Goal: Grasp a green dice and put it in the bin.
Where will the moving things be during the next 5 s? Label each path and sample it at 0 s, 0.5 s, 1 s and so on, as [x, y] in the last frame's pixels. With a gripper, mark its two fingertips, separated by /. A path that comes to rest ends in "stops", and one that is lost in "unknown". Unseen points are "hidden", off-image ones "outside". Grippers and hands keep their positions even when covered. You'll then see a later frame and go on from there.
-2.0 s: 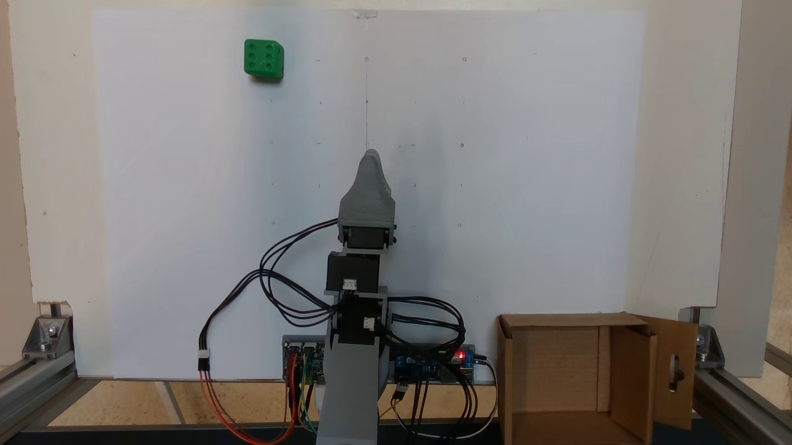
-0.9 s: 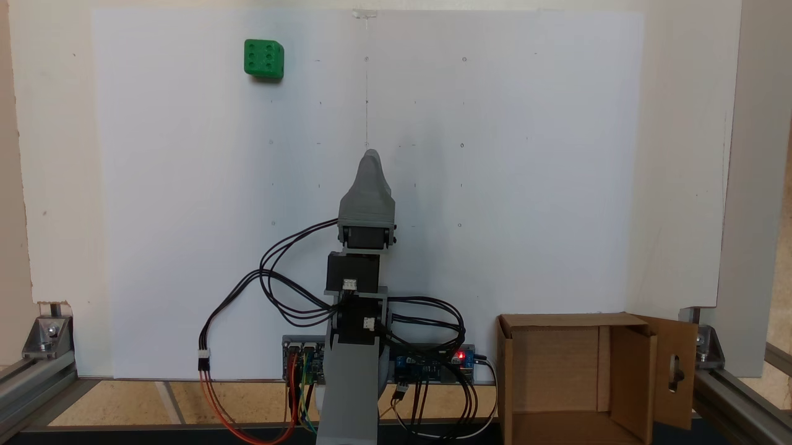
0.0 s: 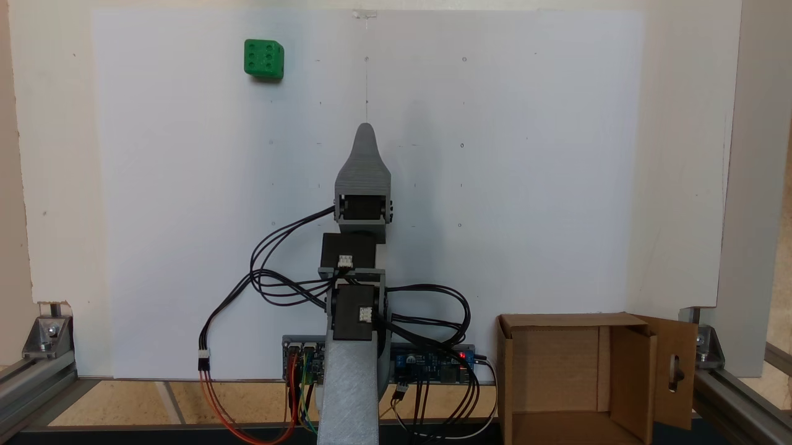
gripper: [361, 125]/[363, 148] [333, 140]/[339, 181] [323, 161]/[320, 215] [256, 76]/[257, 137] [243, 37]/[243, 96] [265, 24]/[258, 82] [256, 17]/[251, 74] [262, 15]/[257, 71] [255, 8]/[251, 64] [258, 5]/[253, 61] [266, 14]/[261, 66]

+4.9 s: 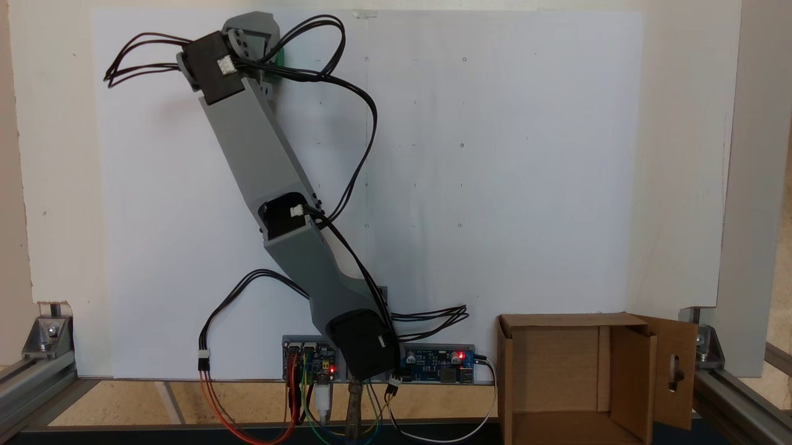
green dice: [264, 61] [265, 61] [266, 63] [264, 68] [264, 80] hidden hidden [578, 294] [575, 360] [568, 372] [563, 369]
gripper: [264, 13]/[260, 66] [270, 15]/[264, 67] [268, 18]/[263, 69] [268, 31]/[264, 67] [269, 46]/[266, 71] [242, 72]/[241, 101] [361, 79]/[348, 106] [598, 234]/[569, 247] [619, 376]/[589, 378] [613, 375]/[569, 380] [691, 372]/[621, 367]

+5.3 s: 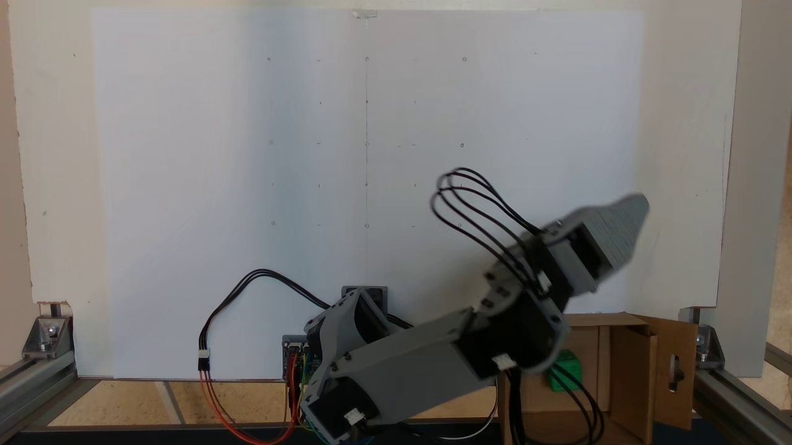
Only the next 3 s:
gripper: [666, 213]/[596, 233] [356, 57]/[356, 112] [335, 134]/[343, 170] [359, 134]/[360, 153] [354, 168]/[356, 160] [354, 189]/[356, 171] [353, 189]/[355, 171]

